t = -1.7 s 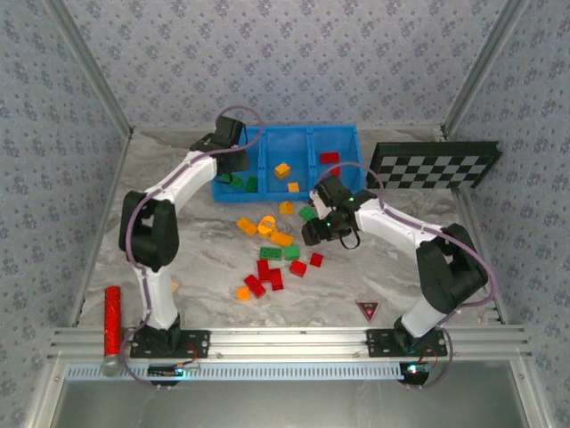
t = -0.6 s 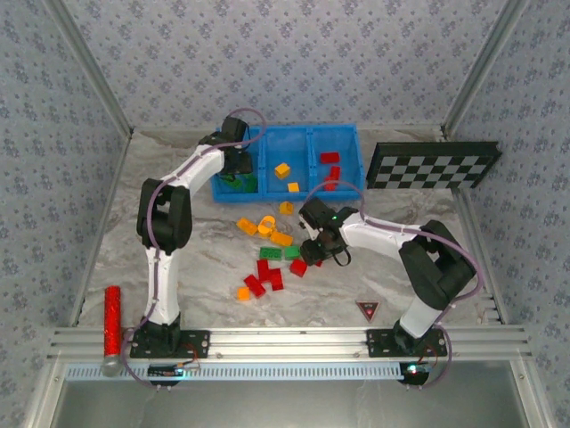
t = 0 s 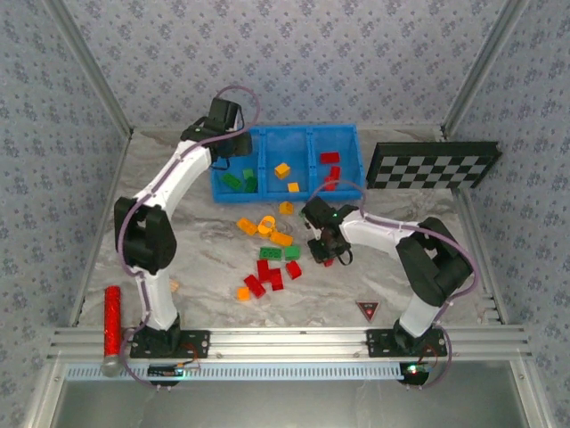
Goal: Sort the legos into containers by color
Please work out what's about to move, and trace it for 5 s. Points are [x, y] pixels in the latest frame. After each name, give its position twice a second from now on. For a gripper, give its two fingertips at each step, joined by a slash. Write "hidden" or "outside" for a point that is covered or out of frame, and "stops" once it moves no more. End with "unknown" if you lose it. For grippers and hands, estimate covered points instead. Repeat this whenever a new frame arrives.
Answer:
small red square brick: [327, 260] [326, 182] hidden hidden hidden [334, 173] hidden hidden hidden [335, 171] [335, 171]
rounded orange printed brick: [266, 226] [266, 226] [266, 226] [266, 226] [266, 226] [266, 226] [266, 226] [267, 227] [269, 222] [279, 179] [282, 169]
robot's left gripper: [229, 147]/[245, 145] [225, 172]/[243, 171] [261, 211]/[279, 213] [263, 224]/[281, 226] [260, 219]/[277, 222] [261, 220]/[275, 223] [261, 221]/[275, 223] [261, 225]/[276, 228] [262, 223]/[275, 225] [272, 170]/[285, 170] [284, 155]/[296, 156]
robot's right gripper: [320, 256]/[328, 253] [328, 180]/[335, 179] [330, 169]/[337, 168] [327, 169]/[336, 168] [324, 170]/[335, 168] [321, 160]/[334, 158] [327, 170]/[341, 167] [325, 177]/[339, 173] [329, 190]/[343, 186] [304, 232]/[317, 221] [285, 237]/[296, 223]

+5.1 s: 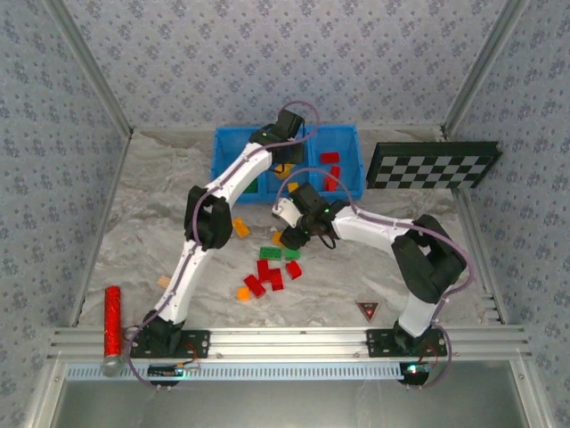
orange curved brick: [283, 239] [284, 237] [285, 235] [286, 233] [291, 179] [284, 169] [282, 174] [282, 181] [281, 185] stops
robot's left gripper: [285, 155]/[297, 156] [285, 156]/[299, 157] [284, 160]/[300, 160] [274, 135]/[292, 135] [223, 174]/[244, 173] [242, 218]/[262, 218] [260, 238]/[280, 241] [260, 245]/[281, 249] [257, 248]/[279, 253] [260, 251]/[278, 256] [264, 251]/[273, 254]
robot's right gripper: [285, 239]/[295, 225] [279, 242]/[288, 228] [280, 241]/[286, 230] [285, 236]/[289, 230] [294, 183]/[299, 178] [280, 173]/[286, 169] [283, 179]/[290, 174] [284, 181]/[292, 174] [282, 182]/[293, 173] [283, 180]/[295, 170] [287, 178]/[299, 168]

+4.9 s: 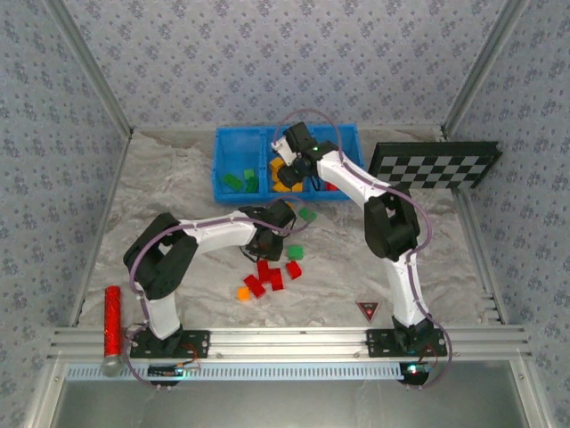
small orange square brick: [286, 208] [286, 208] [286, 208] [286, 208] hidden hidden hidden hidden hidden [283, 181] [286, 181]
robot's left gripper: [263, 252]/[273, 255] [257, 219]/[265, 220] [235, 164]/[243, 164] [227, 170]/[239, 170] [228, 165]/[246, 165] [222, 140]/[244, 139] [213, 153]/[235, 150] [211, 170]/[233, 167] [213, 192]/[236, 191] [223, 203]/[246, 202] [264, 238]/[287, 241]
robot's right gripper: [286, 178]/[298, 168] [297, 178]/[311, 168] [304, 227]/[319, 221] [291, 214]/[309, 209] [281, 212]/[299, 210] [277, 209]/[295, 206] [279, 212]/[295, 209] [283, 210]/[290, 209] [286, 210]/[292, 208] [282, 176]/[288, 174] [285, 180]/[291, 178]

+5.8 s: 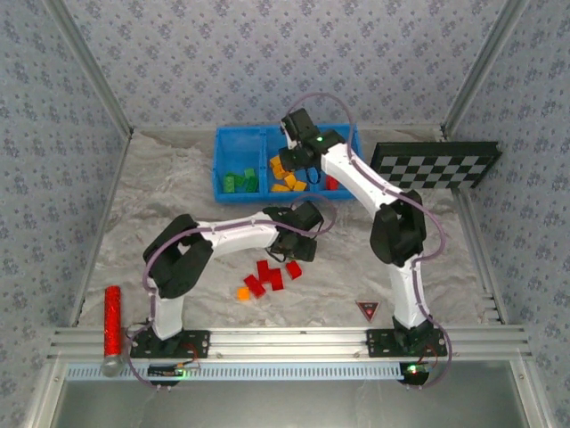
robot's left gripper: [285, 249]/[307, 254] [293, 252]/[305, 254] [263, 203]/[276, 203] [227, 170]/[240, 170] [229, 169]/[240, 168] [227, 171]/[244, 170] [227, 161]/[247, 160] [226, 218]/[246, 218] [231, 230]/[251, 228] [231, 232]/[250, 229] [228, 226]/[247, 222]
robot's right gripper: [288, 161]/[296, 159] [310, 168]/[325, 165] [319, 207]/[335, 204] [293, 242]/[311, 237] [286, 266]/[303, 260] [290, 273]/[304, 267] [298, 265]/[306, 261] [327, 198]/[336, 197] [333, 168]/[341, 168] [330, 172]/[339, 171] [329, 171]/[341, 170]

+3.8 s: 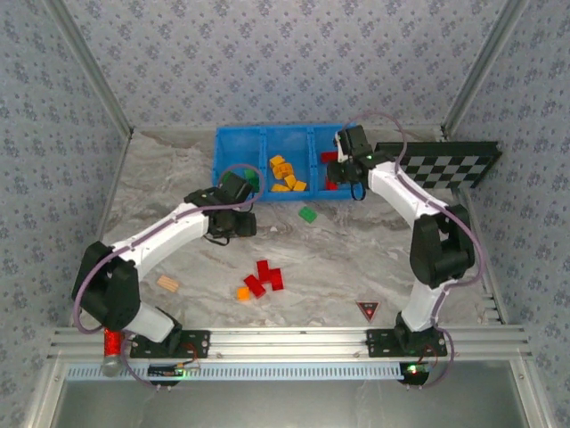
orange rectangular brick: hidden hidden hidden [240, 227] [241, 228] [251, 211] [274, 181] [287, 178] [289, 181] [290, 181] hidden
robot's left gripper: [229, 231]/[249, 229] [230, 231]/[250, 229] [229, 228]/[249, 225] [231, 229]/[248, 225] [233, 228]/[241, 226] [251, 210]/[259, 209] [273, 166]/[282, 166] [284, 171]/[292, 171] [279, 172]/[294, 172] [275, 152]/[291, 152] [228, 167]/[248, 167]
robot's right gripper: [333, 173]/[342, 172] [331, 172]/[338, 171] [329, 173]/[340, 172] [331, 166]/[346, 164] [342, 185]/[359, 185] [328, 226]/[345, 226] [320, 234]/[337, 230] [312, 233]/[329, 224] [304, 222]/[320, 212] [302, 219]/[314, 211] [303, 223]/[309, 218]

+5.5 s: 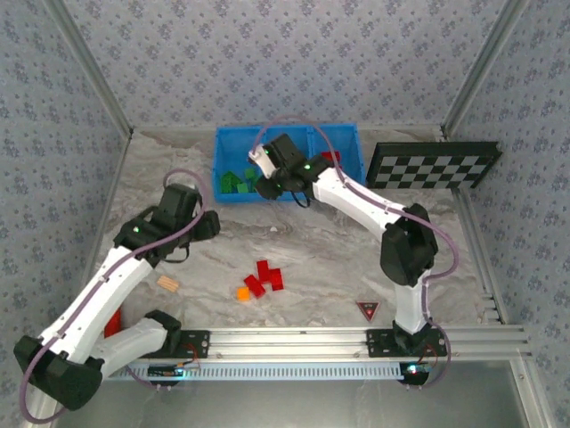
green square brick: [260, 184] hidden hidden hidden hidden hidden [246, 186] [246, 186] hidden hidden hidden
robot's left gripper: [193, 225]/[213, 221] [206, 264]/[224, 259] [217, 286]/[236, 282] [227, 301]/[247, 300] [232, 298]/[251, 296] [234, 297]/[249, 296] [235, 298]/[245, 297] [247, 271]/[257, 271] [280, 200]/[290, 202] [297, 164]/[306, 166] [285, 167]/[294, 168]
robot's right gripper: [262, 187]/[269, 182] [242, 191]/[247, 185] [240, 191]/[245, 185] [238, 192]/[245, 183] [236, 195]/[246, 182] [235, 185]/[245, 171] [245, 178]/[256, 164] [305, 188]/[321, 179] [330, 233]/[349, 229] [317, 256]/[335, 254] [309, 265]/[329, 262]

